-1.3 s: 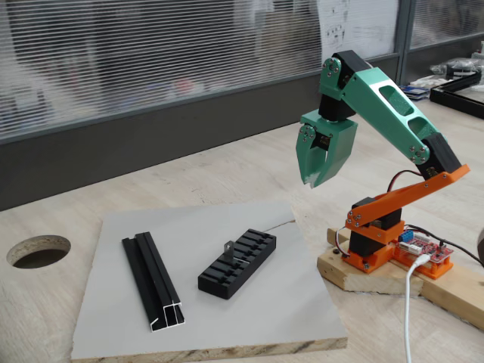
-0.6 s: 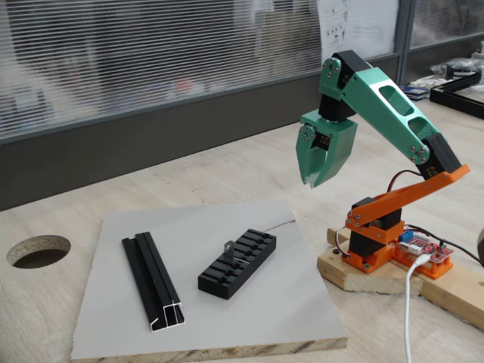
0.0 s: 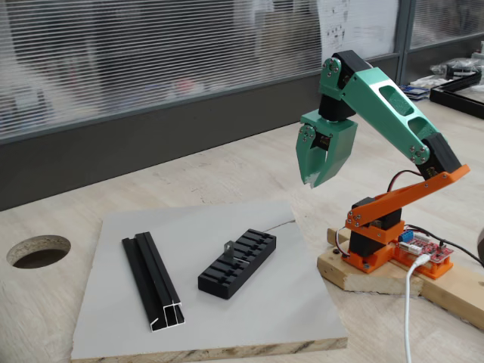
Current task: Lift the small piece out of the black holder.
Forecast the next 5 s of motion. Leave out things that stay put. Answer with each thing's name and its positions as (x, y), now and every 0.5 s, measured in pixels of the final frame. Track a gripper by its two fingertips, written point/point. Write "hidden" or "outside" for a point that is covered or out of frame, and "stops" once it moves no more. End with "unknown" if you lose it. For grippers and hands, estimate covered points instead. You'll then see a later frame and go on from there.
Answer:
gripper: (337, 190)/(333, 188) (337, 190)/(333, 188) (295, 186)/(289, 184) (264, 216)/(259, 215) (264, 219)/(259, 219) (264, 219)/(258, 218) (262, 218)/(256, 218) (260, 217)/(256, 218) (226, 223)/(223, 224) (220, 246)/(217, 248) (234, 247)/(231, 249)

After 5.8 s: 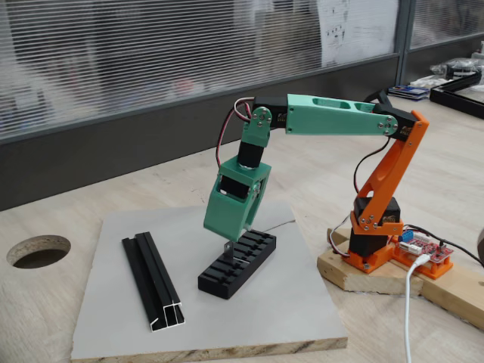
gripper: (240, 237)/(219, 248) (241, 240)/(212, 257) (245, 249)/(216, 270) (230, 252)/(200, 270) (233, 258)/(203, 278) (233, 258)/(203, 278) (233, 258)/(203, 278) (233, 258)/(203, 278) (229, 256)/(199, 275) (222, 251)/(192, 270) (225, 259)/(195, 279)

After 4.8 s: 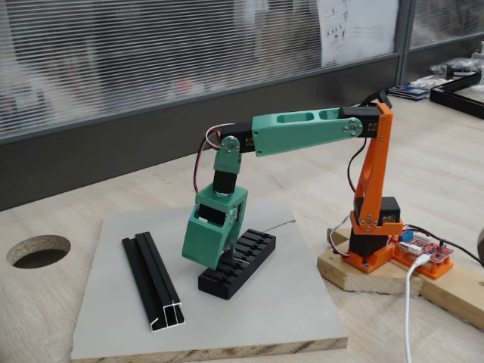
gripper: (226, 259)/(195, 279) (225, 259)/(195, 279) (222, 253)/(192, 271) (225, 253)/(195, 272) (228, 252)/(197, 271) (228, 252)/(198, 272) (231, 258)/(201, 279) (230, 257)/(200, 278) (230, 258)/(205, 277) (230, 259)/(229, 260) (230, 259)/(229, 260)

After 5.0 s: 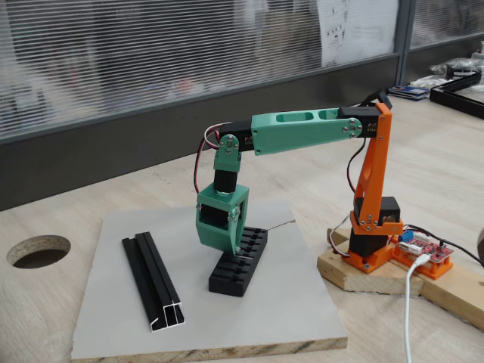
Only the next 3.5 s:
small metal L-bracket: (235, 253) (234, 247) (231, 222) (232, 189) (235, 164) (237, 160) stops
gripper: (230, 259)/(229, 260) (227, 250)/(226, 251) (220, 229)/(219, 229) (219, 189)/(218, 190) (229, 153)/(228, 153) stops

